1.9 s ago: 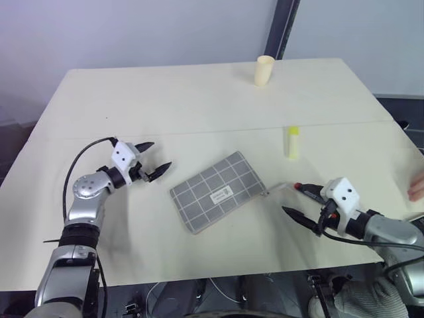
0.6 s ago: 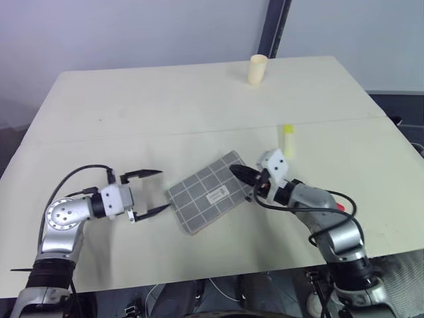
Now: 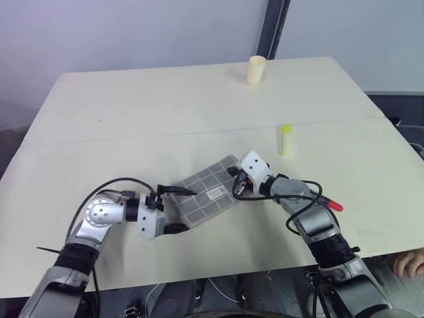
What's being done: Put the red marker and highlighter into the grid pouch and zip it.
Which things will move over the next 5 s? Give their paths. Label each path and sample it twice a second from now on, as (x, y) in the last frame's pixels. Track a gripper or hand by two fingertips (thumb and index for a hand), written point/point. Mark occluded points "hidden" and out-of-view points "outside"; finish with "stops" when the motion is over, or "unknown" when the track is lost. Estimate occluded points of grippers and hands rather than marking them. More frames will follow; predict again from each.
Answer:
grey grid pouch: (211, 191) (209, 187) (209, 173) (209, 172) (212, 164) (220, 162) (226, 164) (219, 155) (205, 141) (207, 140) (210, 140)
left gripper: (197, 193)/(190, 228) (204, 207)/(190, 215) (202, 190)/(193, 198) (203, 191)/(193, 199) (205, 181)/(199, 188) (209, 170)/(210, 175) (212, 169)/(215, 173) (209, 167)/(211, 171) (194, 152)/(197, 156) (196, 151)/(199, 155) (197, 152)/(201, 156)
right gripper: (229, 168)/(227, 170) (231, 168)/(229, 170) (266, 165)/(250, 184) (258, 177)/(253, 182) (231, 185)/(228, 189) (220, 189)/(217, 193) (215, 189)/(212, 193) (221, 180)/(215, 198) (260, 156)/(242, 177) (292, 141)/(266, 151) (293, 148)/(279, 150)
human hand: (395, 269)/(400, 275) (381, 257)/(388, 262) outside outside outside outside (396, 256)/(402, 258) (401, 258)/(406, 263) outside (385, 257)/(389, 259) outside

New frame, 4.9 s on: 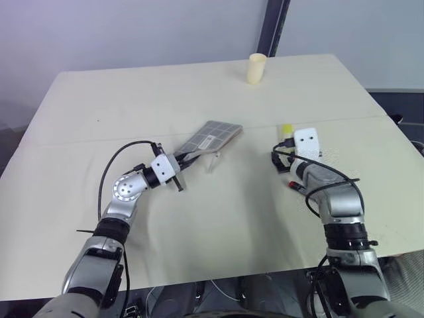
grey grid pouch: (209, 140) (213, 140) (219, 145) (222, 147) (223, 146) (223, 145) (221, 146) (220, 149) (219, 150) (217, 152) (214, 156)
yellow highlighter: (288, 140) (280, 134) (275, 148) (269, 156) (263, 155) (269, 160) (263, 162) (266, 161) (266, 161) (261, 160) (257, 162)
left gripper: (197, 152)/(200, 156) (200, 152)/(203, 156) (201, 152)/(204, 157) (202, 152)/(205, 157) (203, 152)/(206, 157) (203, 150)/(206, 156) (203, 155)/(205, 160) (203, 159)/(205, 164) (203, 162)/(204, 167) (204, 167)/(204, 173) (204, 174)/(202, 180)
right gripper: (294, 149)/(279, 151) (290, 144)/(281, 148) (289, 155)/(280, 163) (285, 161)/(277, 171) (279, 160)/(271, 170) (285, 166)/(276, 176) (278, 165)/(270, 175) (282, 165)/(274, 174) (282, 164)/(275, 174) (276, 162)/(269, 172) (270, 162)/(264, 173)

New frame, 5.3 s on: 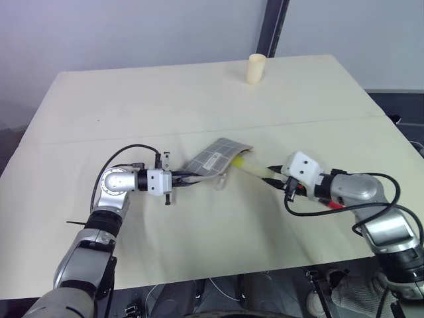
grey grid pouch: (214, 158) (217, 163) (217, 161) (219, 164) (221, 162) (225, 161) (227, 161) (229, 163) stops
yellow highlighter: (254, 168) (231, 174) (224, 171) hidden hidden hidden hidden hidden hidden hidden hidden
red and black marker: (317, 195) (317, 195) (317, 195) (317, 195) (316, 195) (314, 194) (300, 188) (271, 180) (253, 174) (240, 173) hidden
left gripper: (203, 176)/(201, 182) (207, 173)/(202, 179) (205, 171)/(200, 177) (206, 176)/(201, 182) (209, 174)/(205, 180) (213, 173)/(209, 179) (215, 172)/(210, 178) (217, 173)/(211, 180) (219, 178)/(207, 185) stops
right gripper: (267, 168)/(262, 179) (239, 168)/(238, 182) (235, 166)/(234, 178) (244, 158)/(235, 180) (287, 171)/(270, 194) (334, 199)/(313, 211) (311, 195)/(305, 201) (285, 184)/(280, 191) (264, 172)/(262, 180) (256, 168)/(250, 184) (265, 167)/(255, 191)

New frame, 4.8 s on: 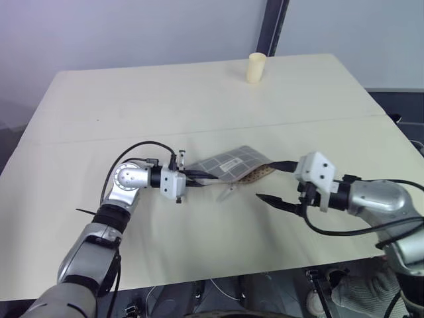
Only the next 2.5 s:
grey grid pouch: (230, 166) (233, 163) (237, 160) (236, 160) (231, 161) (229, 162)
left gripper: (219, 178)/(206, 185) (223, 174)/(211, 182) (227, 170)/(217, 178) (213, 155)/(210, 174) (177, 144)/(187, 165) (152, 140)/(170, 156)
right gripper: (266, 165)/(256, 194) (263, 170)/(255, 187) (259, 175)/(255, 180) (288, 169)/(278, 173) (310, 167)/(292, 179) (313, 164)/(293, 184)

